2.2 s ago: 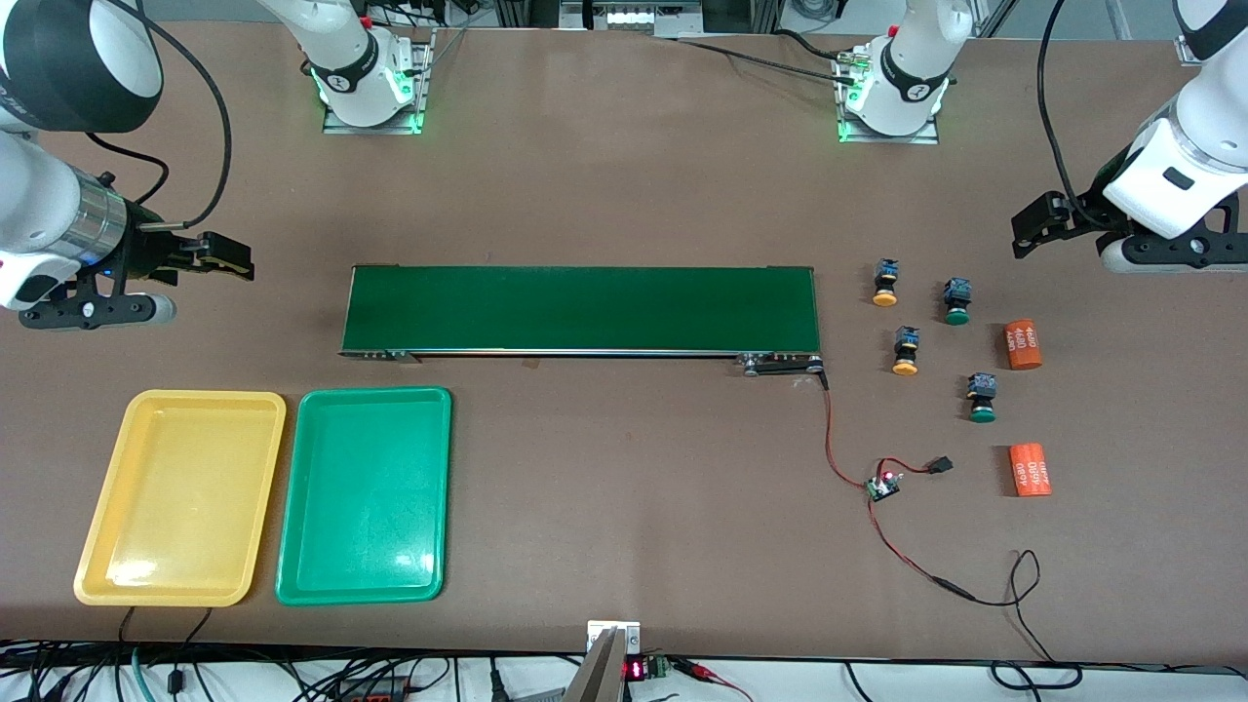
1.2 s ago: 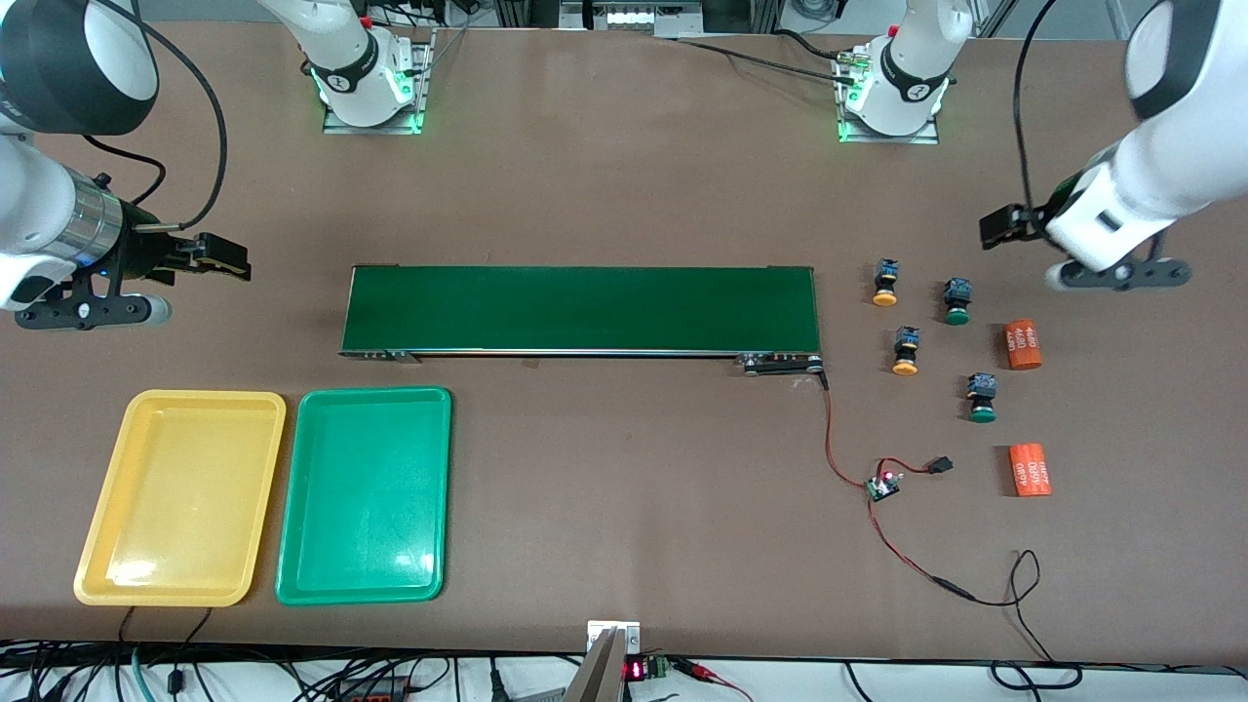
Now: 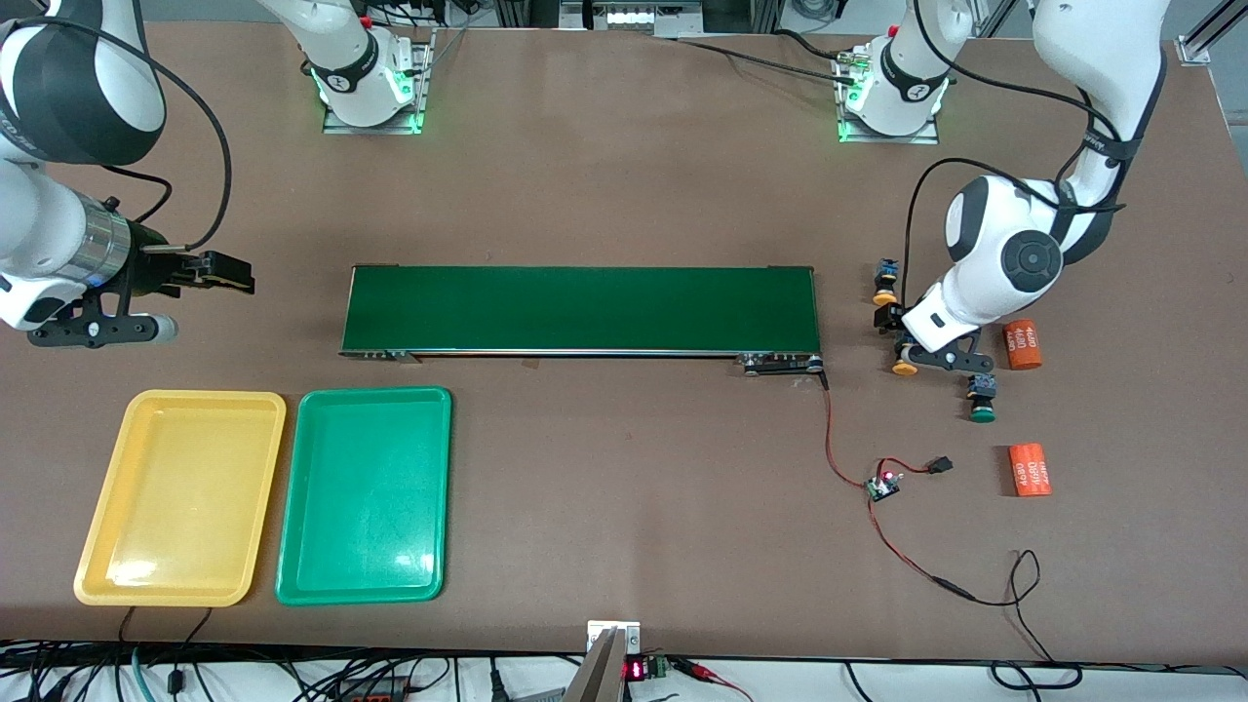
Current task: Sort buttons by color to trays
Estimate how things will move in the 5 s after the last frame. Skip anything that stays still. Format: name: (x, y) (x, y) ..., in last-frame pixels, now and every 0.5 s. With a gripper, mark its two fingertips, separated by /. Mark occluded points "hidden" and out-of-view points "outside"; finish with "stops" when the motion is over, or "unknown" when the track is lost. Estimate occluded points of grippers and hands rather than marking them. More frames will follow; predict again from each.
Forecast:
yellow push button: (905, 349) (900, 352) (904, 354) (801, 323) (766, 315) (753, 314) (740, 314) (729, 314) (717, 314) (705, 314) (694, 314)
yellow push button: (885, 283) (885, 283) (885, 283) (885, 283) (885, 283) (885, 283) hidden hidden hidden hidden (845, 308)
robot's left gripper: (881, 329)/(929, 336) (888, 332)/(910, 337) (900, 331)/(918, 336) (782, 293)/(801, 297) (756, 292)/(781, 297) (772, 288)/(828, 295) (846, 268)/(900, 270) (858, 271)/(907, 275) (859, 269)/(894, 273) (876, 277)/(893, 279) (832, 294)/(851, 298)
robot's right gripper: (181, 291)/(249, 288) (181, 292)/(250, 289) (182, 292)/(250, 289) (182, 294)/(250, 291) (184, 298)/(252, 295) (184, 299)/(252, 296) (216, 300)/(283, 297) (290, 273)/(354, 274) (395, 262)/(456, 265) (464, 256)/(522, 261) (456, 261)/(514, 268)

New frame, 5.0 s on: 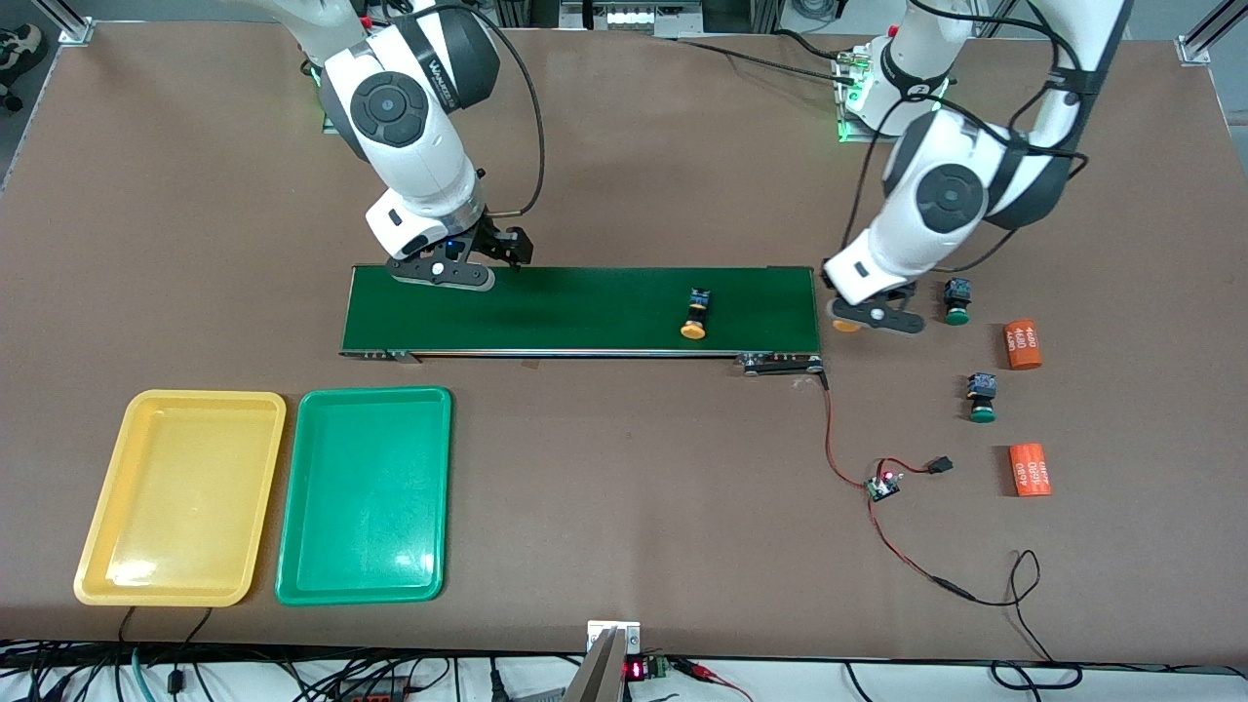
yellow push button: (694, 314) (684, 314) (674, 314) (662, 314) (651, 314) (640, 314) (629, 314) (618, 314) (607, 314) (596, 313) (589, 312)
yellow push button: (848, 308) (775, 312) (761, 312) (752, 312) (740, 312) (729, 312) (719, 312) (708, 312) (696, 312) (685, 312) (675, 312)
orange cylinder: (1028, 468) (1028, 468) (1028, 468) (1028, 468) (1028, 468) (1028, 468) (1028, 468) (1022, 458) (998, 438) (880, 391) (778, 348)
robot's left gripper: (837, 293)/(855, 297) (757, 298)/(775, 302) (758, 299)/(801, 305) (857, 322)/(915, 319) (973, 396)/(1036, 399) (1004, 461)/(1065, 465) (999, 468)/(1053, 470) (1012, 474)/(1041, 475) (976, 435)/(1006, 441) (861, 377)/(883, 396) (780, 317)/(791, 344)
robot's right gripper: (456, 261)/(514, 268) (444, 267)/(502, 274) (440, 269)/(498, 276) (387, 282)/(447, 288) (386, 282)/(446, 288) (385, 276)/(445, 282) (391, 278)/(451, 284) (460, 266)/(518, 273) (537, 281)/(593, 288) (546, 303)/(600, 311) (554, 302)/(607, 311)

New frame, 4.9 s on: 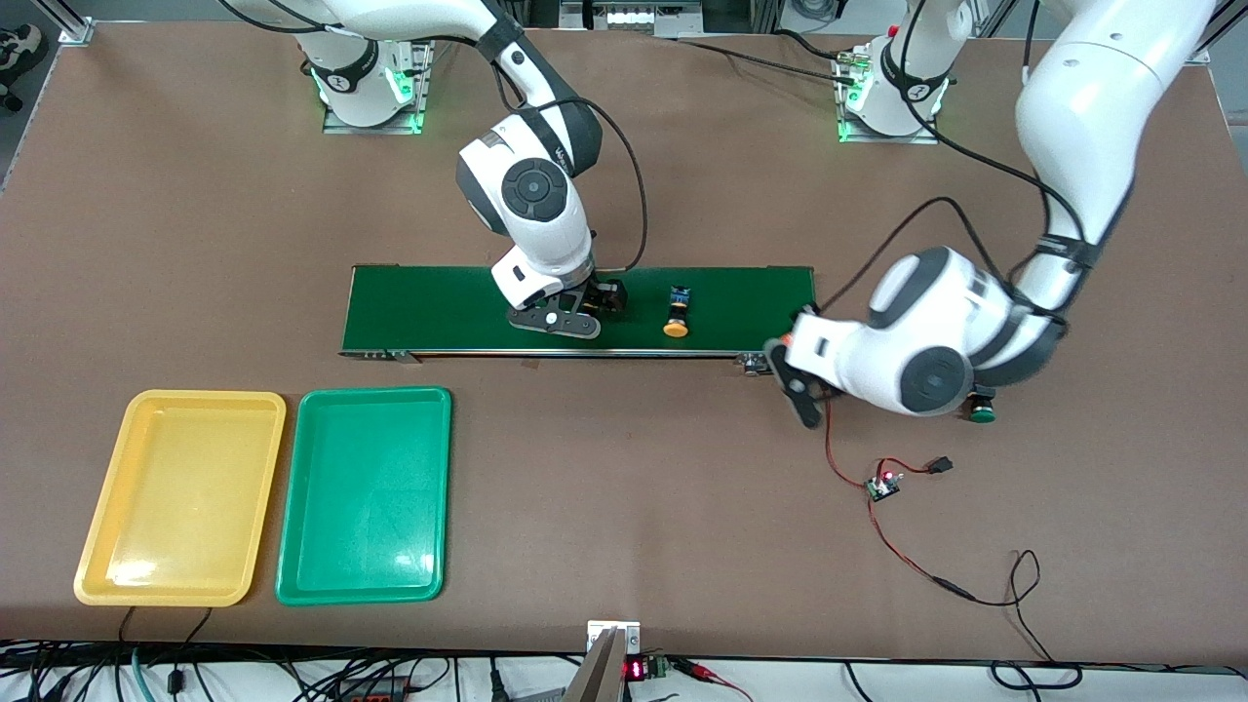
yellow push button: (589, 312) hidden hidden hidden hidden (185, 456) (191, 463) (201, 472) stops
yellow push button: (677, 312) (667, 312) (656, 312) (646, 312) (634, 312) (622, 312) (609, 312) (597, 312) (585, 312) (575, 312) (563, 312)
orange cylinder: (788, 353) (739, 326) (744, 318) (739, 311) (728, 308) (716, 305) (703, 304) (691, 304) (679, 304) (668, 304) (656, 304)
robot's left gripper: (795, 328)/(807, 354) (737, 304)/(743, 332) (742, 306)/(745, 334) (769, 300)/(776, 354) (855, 317)/(884, 370) (964, 338)/(1017, 369) (1027, 345)/(1084, 361) (996, 338)/(1048, 346) (1005, 342)/(1033, 346) (1001, 341)/(1028, 346) (922, 326)/(947, 339)
robot's right gripper: (554, 303)/(606, 312) (559, 302)/(604, 308) (563, 311)/(582, 314) (471, 353)/(492, 355) (262, 394)/(284, 393) (183, 442)/(205, 440) (178, 456)/(207, 452) (201, 433)/(254, 426) (399, 339)/(452, 343) (481, 296)/(535, 302) (521, 285)/(573, 294)

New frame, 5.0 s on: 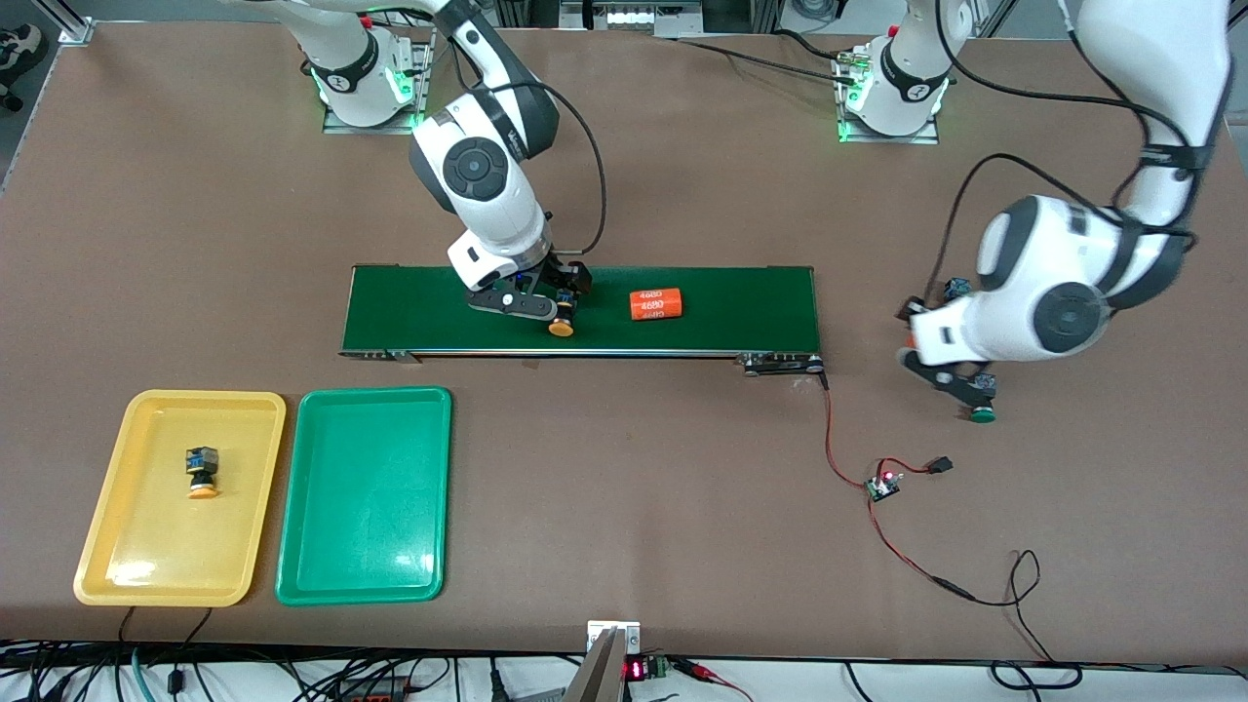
yellow push button: (562, 312) (552, 312) (534, 319) (402, 367) (293, 399) (247, 425) (225, 454) stops
orange cylinder: (655, 304) (645, 304) (633, 304) (622, 304) (612, 304) (600, 304) (587, 304) (574, 304) (562, 304) (549, 304) (536, 304)
orange cylinder: hidden hidden (752, 312) (745, 304) (729, 302) (714, 302) (702, 302) (688, 302) (675, 302) (662, 302) (649, 302)
green push button: (981, 398) (981, 398) (981, 398) (981, 398) (981, 398) (981, 398) (981, 398) (981, 398) (968, 393) (944, 383) hidden
robot's left gripper: (912, 324)/(936, 339) (823, 310)/(839, 334) (749, 297)/(756, 323) (739, 288)/(744, 320) (766, 288)/(781, 339) (864, 310)/(906, 350) (980, 372)/(1034, 389) (961, 379)/(1011, 392) (967, 380)/(988, 385) (941, 363)/(962, 371) (799, 314)/(821, 317)
robot's right gripper: (521, 287)/(573, 295) (530, 299)/(577, 306) (530, 316)/(548, 319) (399, 362)/(420, 364) (278, 390)/(298, 389) (215, 425)/(235, 422) (215, 448)/(237, 444) (196, 443)/(253, 434) (252, 361)/(311, 360) (304, 289)/(366, 288) (323, 286)/(383, 287)

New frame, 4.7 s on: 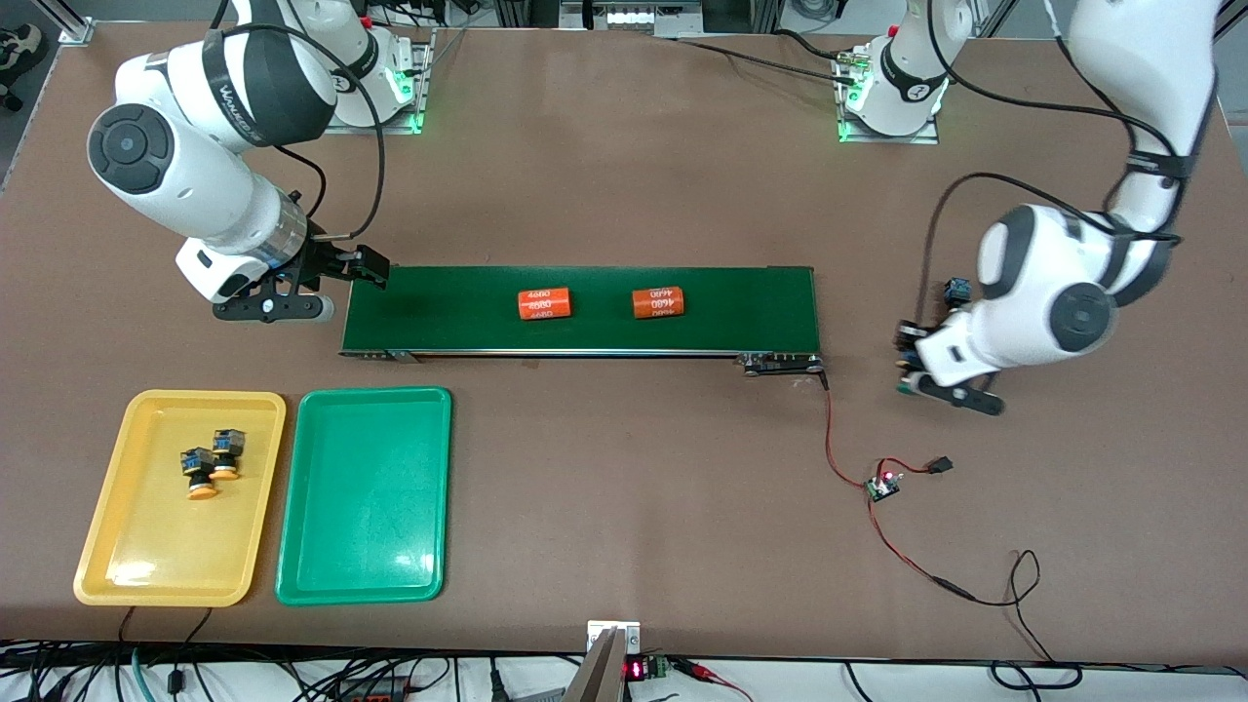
orange cylinder: (544, 304) (530, 304) (516, 304) (504, 304) (492, 304) (479, 304) (466, 304) (454, 304) (442, 304) (429, 304) (417, 304)
orange cylinder: (657, 302) (643, 302) (629, 302) (617, 302) (605, 302) (591, 302) (578, 302) (566, 302) (553, 302) (541, 302) (528, 302)
green push button: (911, 372) hidden (741, 312) (727, 312) (714, 312) (701, 312) (689, 312) (675, 312) (663, 312) (650, 312) (637, 312)
robot's left gripper: (897, 344)/(919, 351) (760, 298)/(782, 301) (724, 293)/(757, 294) (784, 300)/(841, 295) (921, 326)/(976, 327) (941, 300)/(991, 307) (930, 287)/(974, 294) (938, 287)/(958, 290) (948, 305)/(970, 310) (806, 302)/(828, 308) (756, 296)/(779, 302)
robot's right gripper: (318, 286)/(379, 285) (331, 283)/(391, 287) (338, 288)/(398, 289) (339, 288)/(400, 289) (339, 288)/(399, 289) (339, 289)/(399, 290) (339, 289)/(399, 290) (337, 289)/(397, 290) (336, 290)/(396, 291) (375, 285)/(436, 286) (455, 274)/(513, 274)

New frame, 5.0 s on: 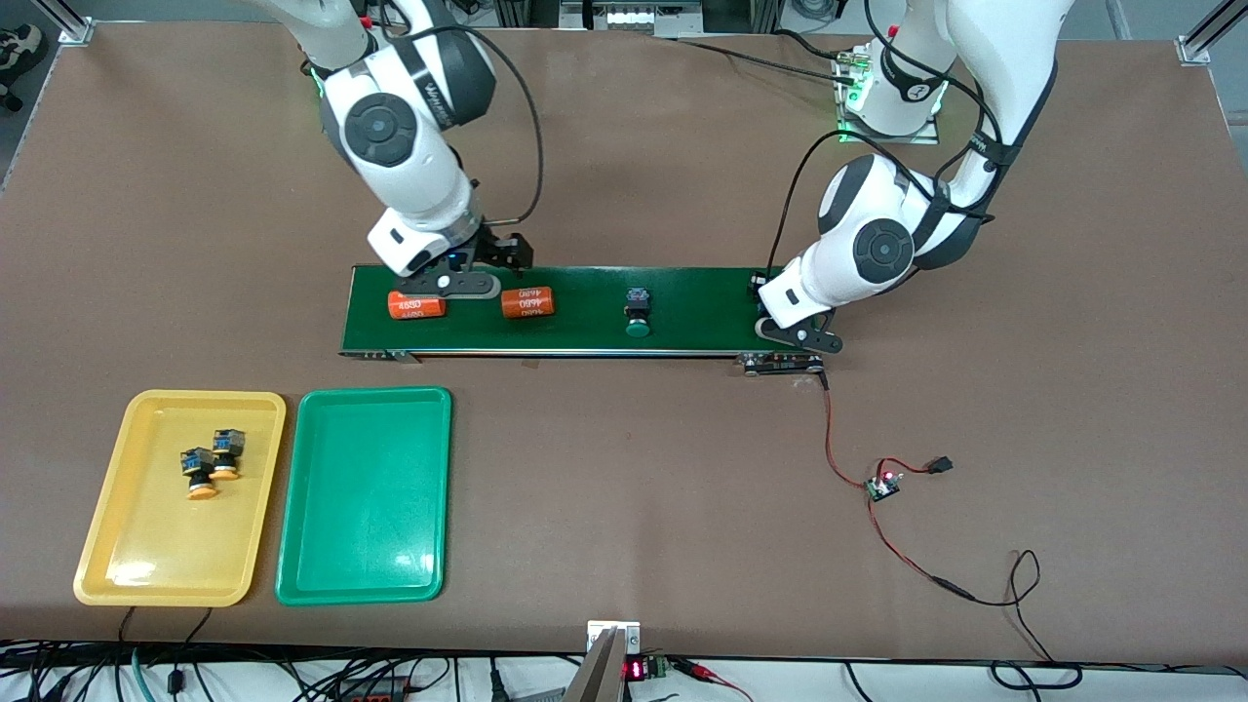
orange cylinder: (415, 304) (403, 303) (390, 302) (378, 302) (366, 302) (350, 306) (320, 320) (289, 335) stops
orange cylinder: (527, 302) (515, 302) (503, 302) (491, 302) (478, 302) (470, 302) hidden hidden (425, 300) (417, 300) (406, 300)
green push button: (636, 312) (624, 312) (612, 312) (599, 312) (587, 312) (579, 312) hidden hidden (324, 417) (328, 426) (330, 433)
green push button: hidden hidden (743, 314) (731, 314) (719, 314) (707, 314) (694, 314) (682, 314) (670, 314) (658, 314) (646, 314)
robot's left gripper: (755, 296)/(781, 303) (806, 296)/(863, 306) (954, 261)/(1024, 264) (1026, 241)/(1102, 241) (1048, 256)/(1128, 256) (1040, 249)/(1119, 250) stops
robot's right gripper: (461, 274)/(518, 274) (510, 272)/(564, 276) (516, 280)/(569, 285) (516, 282)/(568, 288) (543, 291)/(596, 296) (547, 303)/(599, 308) (558, 313)/(582, 315) (485, 341)/(509, 344) (341, 393)/(367, 395) (319, 423)/(343, 424) (316, 436)/(339, 437)

